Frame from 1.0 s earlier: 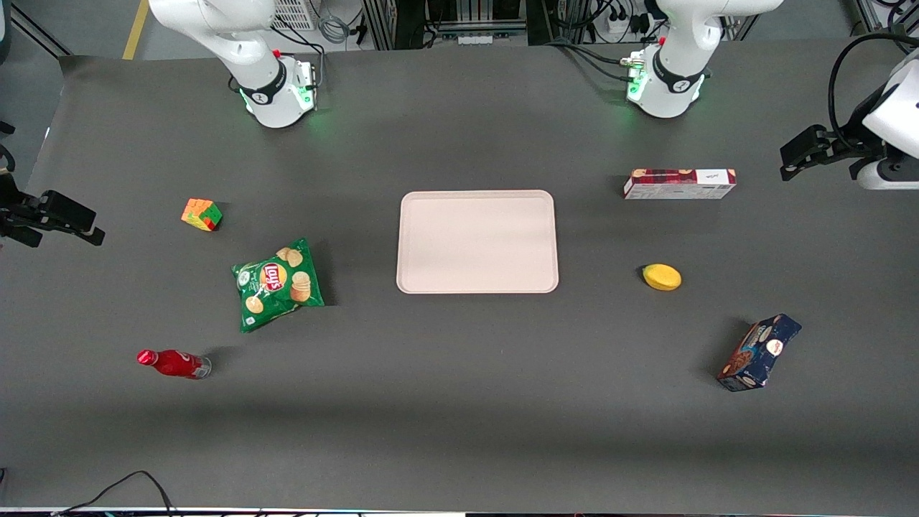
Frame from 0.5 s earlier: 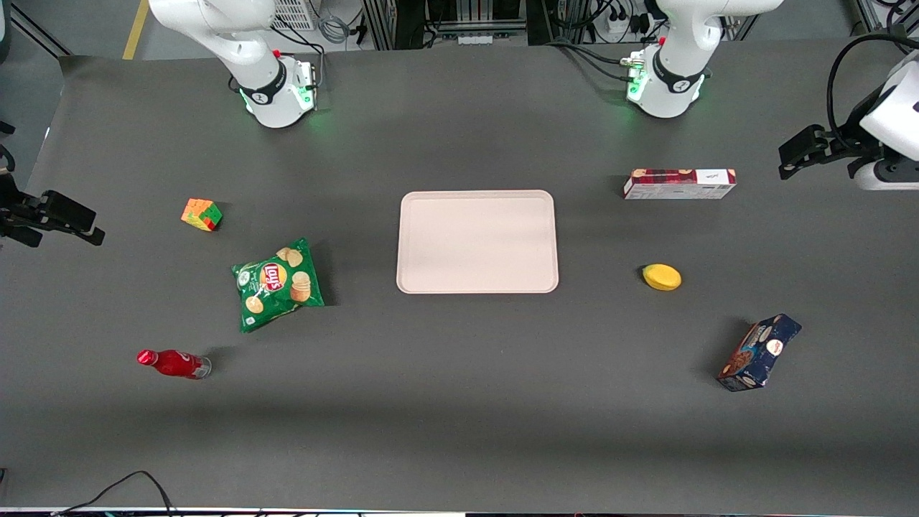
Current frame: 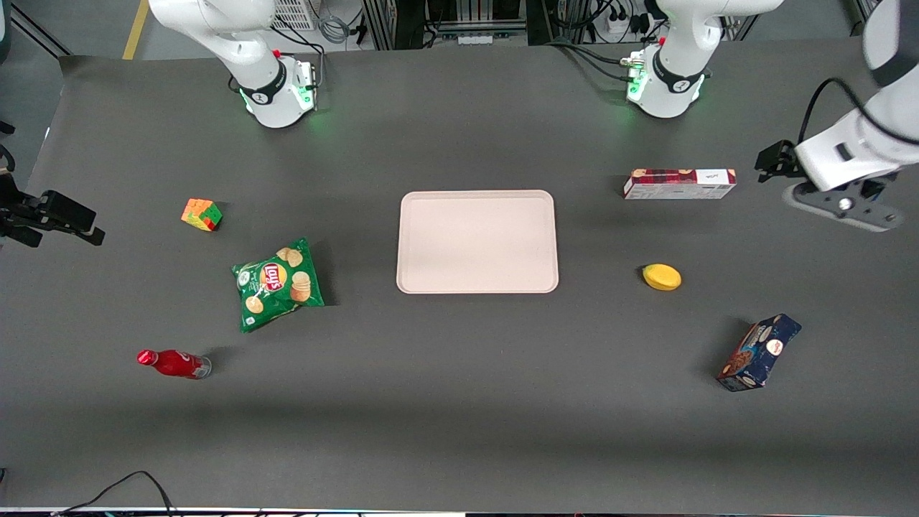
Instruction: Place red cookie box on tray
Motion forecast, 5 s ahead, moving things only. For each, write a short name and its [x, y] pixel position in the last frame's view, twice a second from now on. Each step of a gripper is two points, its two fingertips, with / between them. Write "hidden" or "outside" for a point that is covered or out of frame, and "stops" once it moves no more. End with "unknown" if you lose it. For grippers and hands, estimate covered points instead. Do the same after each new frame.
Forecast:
red cookie box: [679, 184] [679, 184] [679, 184] [679, 184] [679, 184] [679, 184] [679, 184] [680, 186] [679, 189] [677, 189] [667, 198]
gripper: [764, 177]/[821, 194] [729, 177]/[767, 208] [707, 166]/[729, 200] [697, 166]/[714, 199] [693, 166]/[708, 199] [688, 164]/[699, 198] [684, 169]/[690, 203] [683, 173]/[688, 204] [682, 185]/[684, 195] [679, 182]/[682, 193] [673, 187]/[678, 198]

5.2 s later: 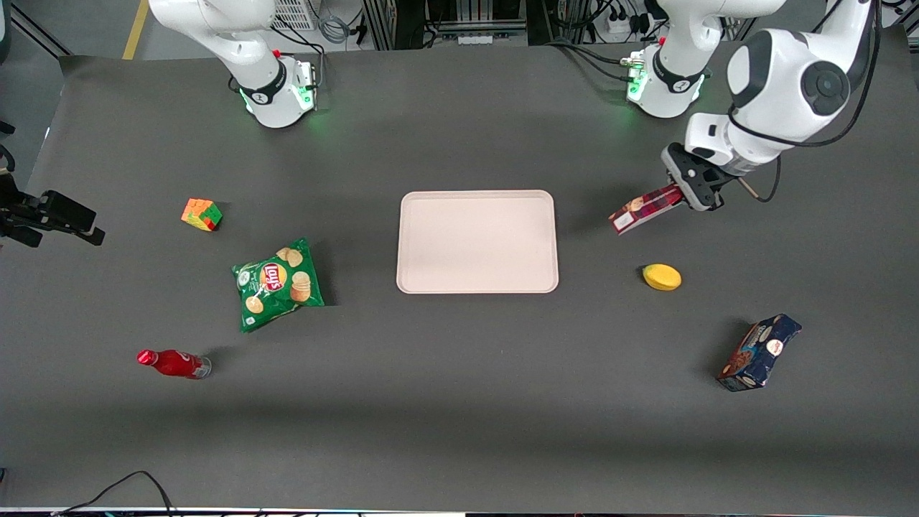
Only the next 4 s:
red cookie box: [662, 203] [595, 212] [552, 230] [539, 233] stops
gripper: [667, 192]/[674, 202] [597, 192]/[609, 199] [546, 213]/[558, 216] [532, 222]/[543, 223] [537, 231]/[548, 231] [521, 229]/[551, 229] [529, 244]/[569, 242] [627, 255]/[676, 251] [758, 225]/[817, 218]

